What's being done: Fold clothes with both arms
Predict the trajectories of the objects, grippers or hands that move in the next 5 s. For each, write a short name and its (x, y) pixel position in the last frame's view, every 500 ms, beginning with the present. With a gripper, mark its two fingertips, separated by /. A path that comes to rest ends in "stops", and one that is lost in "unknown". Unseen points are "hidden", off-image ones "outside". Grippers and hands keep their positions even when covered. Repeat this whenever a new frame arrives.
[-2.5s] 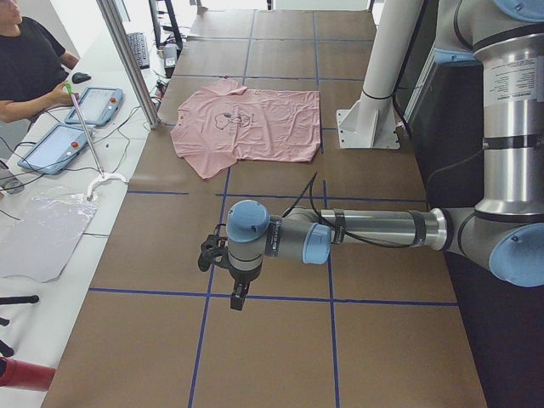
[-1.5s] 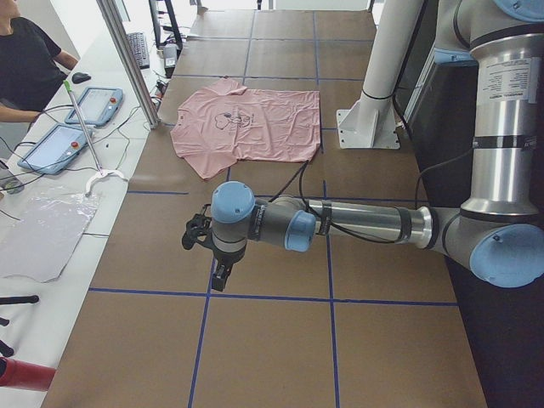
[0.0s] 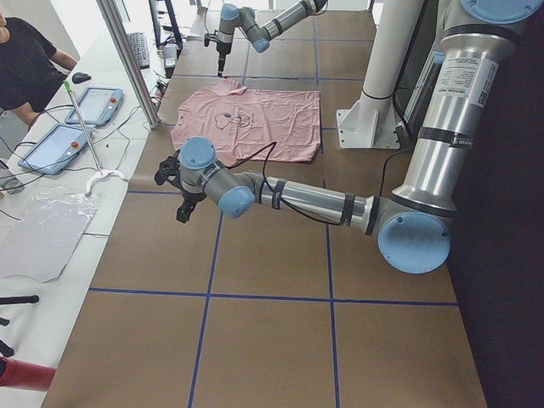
robot's left gripper: (186, 218)/(201, 196) (186, 216)/(199, 193) (187, 216)/(199, 193) (187, 216)/(199, 193) (187, 216)/(198, 193) (186, 215)/(198, 193) (186, 214)/(197, 192) (185, 213)/(197, 192) (184, 211)/(195, 189) (181, 200)/(190, 177) (195, 178)/(199, 157)
robot's right gripper: (220, 79)/(221, 71) (223, 81)/(224, 73) (226, 83)/(226, 75) (226, 84)/(227, 77) (225, 83)/(226, 80) (223, 81)/(223, 81) (216, 82)/(216, 82) (213, 92)/(213, 92) (212, 101)/(212, 100) (214, 104)/(214, 97) (225, 88)/(227, 80)

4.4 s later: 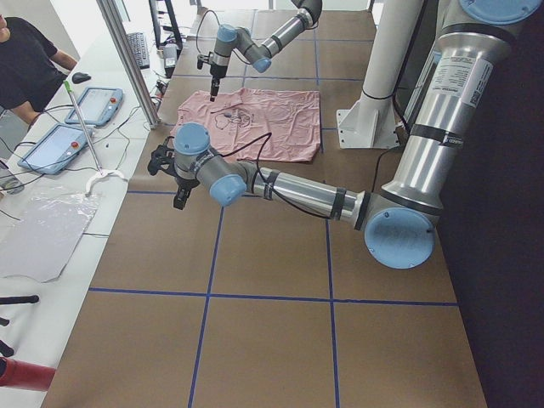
robot's left gripper: (182, 204)/(192, 182) (191, 182)/(196, 161) (203, 175)/(206, 156) (205, 176)/(208, 159) (204, 183)/(207, 166) (204, 185)/(207, 169) (204, 180)/(205, 175) (202, 168)/(202, 168) (199, 131)/(199, 131) (211, 123)/(211, 123) (213, 125)/(214, 118)
robot's right gripper: (213, 103)/(213, 98) (222, 94)/(224, 86) (233, 72)/(237, 64) (235, 69)/(238, 61) stops

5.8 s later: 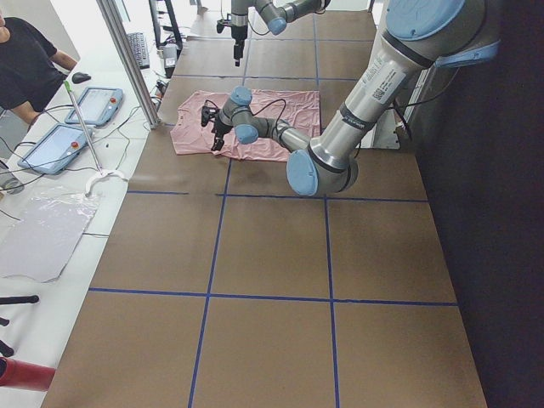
robot's left gripper: (213, 150)/(214, 134) (215, 155)/(215, 139) (216, 157)/(216, 141) (221, 157)/(220, 141) (222, 153)/(221, 136) (226, 143)/(225, 127) (241, 135)/(241, 119) (251, 135)/(251, 118) (257, 133)/(257, 115) (265, 131)/(266, 114) (267, 132)/(268, 115)
robot's right gripper: (238, 69)/(241, 61) (238, 69)/(241, 61) (238, 69)/(241, 61) (238, 69)/(241, 61) (238, 68)/(241, 61) (237, 68)/(240, 60) (237, 67)/(240, 60) (238, 66)/(241, 59) (249, 64)/(252, 57) (277, 76)/(280, 68) (297, 89)/(299, 82)

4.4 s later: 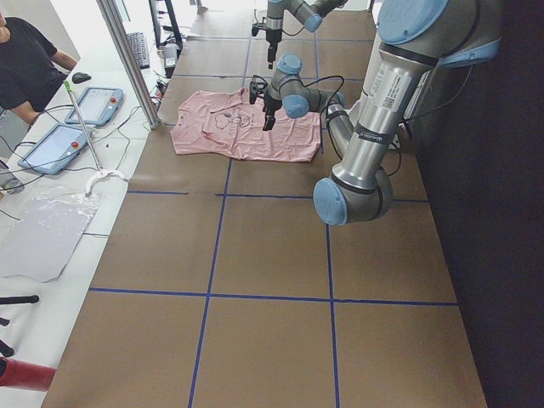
robot's right gripper: (271, 72)/(274, 64) (293, 87)/(296, 79) (305, 96)/(307, 88) (309, 98)/(311, 89) (310, 99)/(312, 91) (311, 98)/(311, 95) (311, 97)/(311, 97) (313, 99)/(314, 92) stops

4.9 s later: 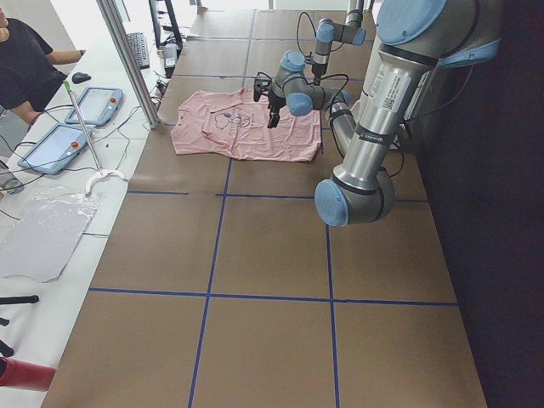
robot's left gripper: (269, 128)/(270, 110) (269, 128)/(269, 111) (269, 128)/(269, 110) (269, 127)/(269, 110) (269, 128)/(270, 111) (282, 134)/(281, 117) (305, 147)/(298, 131) (317, 159)/(310, 145) (318, 162)/(311, 148) (315, 165)/(309, 151) (313, 164)/(308, 152)

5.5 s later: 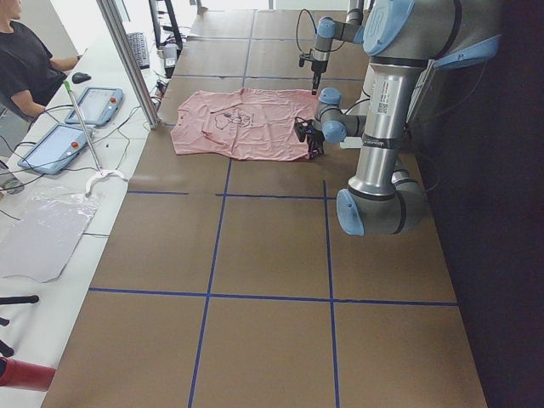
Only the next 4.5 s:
pink t-shirt: (248, 125) (249, 124) (250, 122) (259, 121) (266, 121) (257, 122) (249, 123) (242, 124) (239, 124) (236, 123)
robot's left gripper: (312, 160)/(309, 154) (311, 153)/(311, 153) (315, 145)/(315, 145) (328, 138)/(327, 138) (335, 133)/(335, 133) (310, 132)/(310, 132) (280, 135)/(280, 135) (247, 138)/(247, 138) (223, 148)/(223, 148) (215, 146)/(215, 146)
robot's right gripper: (314, 97)/(314, 97) (314, 97)/(314, 96) (317, 91)/(317, 91) (329, 79)/(329, 79) (330, 75)/(330, 75) (307, 75)/(307, 75) (270, 72)/(270, 72) (241, 73)/(241, 73) (221, 76)/(221, 75) (214, 81)/(214, 81)

